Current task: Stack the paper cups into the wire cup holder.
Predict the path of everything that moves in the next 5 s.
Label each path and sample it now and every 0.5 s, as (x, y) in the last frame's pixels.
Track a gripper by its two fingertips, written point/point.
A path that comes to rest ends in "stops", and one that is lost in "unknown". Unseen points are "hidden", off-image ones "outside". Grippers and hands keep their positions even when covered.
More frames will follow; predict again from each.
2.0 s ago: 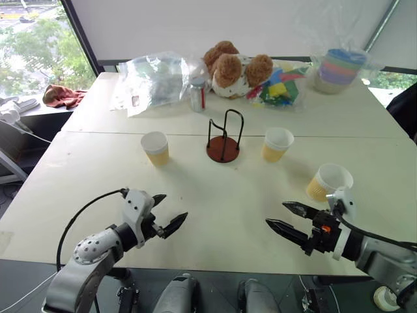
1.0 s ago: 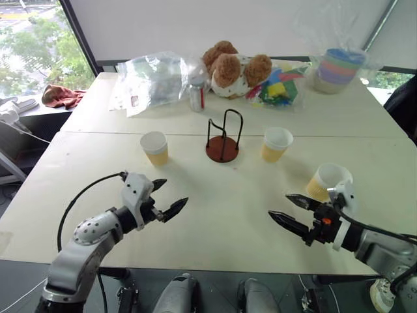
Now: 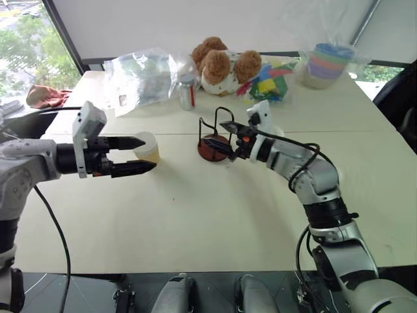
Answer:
wire cup holder with wooden base: (216, 137) (212, 134) (225, 142) (232, 169) (231, 173) (233, 172) (233, 172) (235, 173) stops
yellow and white paper cup: hidden (319, 177) (321, 179) (316, 175) (316, 175) (316, 175) (315, 176) (316, 177) (279, 131) (256, 128) (249, 145)
left gripper: (146, 143)/(157, 164) (148, 143)/(160, 165) (152, 142)/(163, 164) (164, 146)/(172, 168) (166, 142)/(173, 163) (192, 166)/(192, 192) (207, 178)/(201, 214) (199, 173)/(198, 205) (188, 166)/(189, 196) (184, 163)/(187, 191) (186, 161)/(189, 190)
right gripper: (219, 124)/(203, 139) (207, 127)/(204, 133) (214, 136)/(216, 138) (225, 158)/(225, 161) (232, 162)/(213, 168) (239, 171)/(226, 192) (327, 168)/(320, 187) (318, 179)/(317, 191) (286, 131)/(281, 143) (268, 119)/(263, 132) (271, 115)/(268, 133)

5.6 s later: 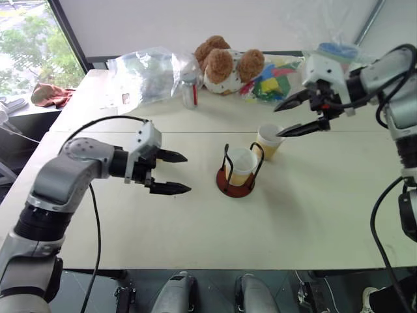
yellow and white paper cup: (269, 142) (266, 139) (267, 138) (267, 129) (258, 136) (248, 142) (242, 151) (237, 162) (240, 163) stops
yellow and white paper cup: hidden hidden hidden hidden hidden hidden hidden (142, 147) (145, 147) (145, 146) (149, 139)
left gripper: (188, 160)/(192, 189) (187, 155)/(191, 185) (187, 156)/(191, 185) (186, 157)/(191, 186) (186, 158)/(192, 186) (187, 158)/(192, 187) (179, 149)/(185, 178) (160, 130)/(168, 159) (132, 128)/(136, 157) (143, 135)/(145, 157) (152, 145)/(154, 151)
right gripper: (274, 111)/(276, 135) (274, 123)/(274, 140) (270, 133)/(269, 143) (270, 130)/(268, 136) (263, 136)/(261, 143) (255, 143)/(253, 151) (253, 129)/(253, 145) (254, 101)/(257, 131) (240, 141)/(238, 167) (240, 141)/(236, 166) (250, 142)/(243, 166)

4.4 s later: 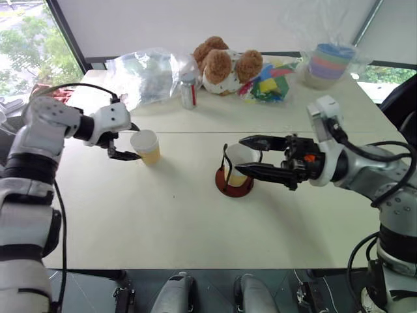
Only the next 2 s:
yellow and white paper cup: (145, 147) (145, 143) (174, 139) (207, 139) (240, 140)
left gripper: (141, 130)/(143, 157) (149, 149)/(150, 155) (175, 145)/(176, 152) (205, 145)/(206, 153) (235, 145)/(235, 154)
right gripper: (238, 141)/(235, 167) (246, 140)/(239, 165) (265, 147)/(255, 169) (287, 153)/(272, 172) (308, 159)/(289, 175)

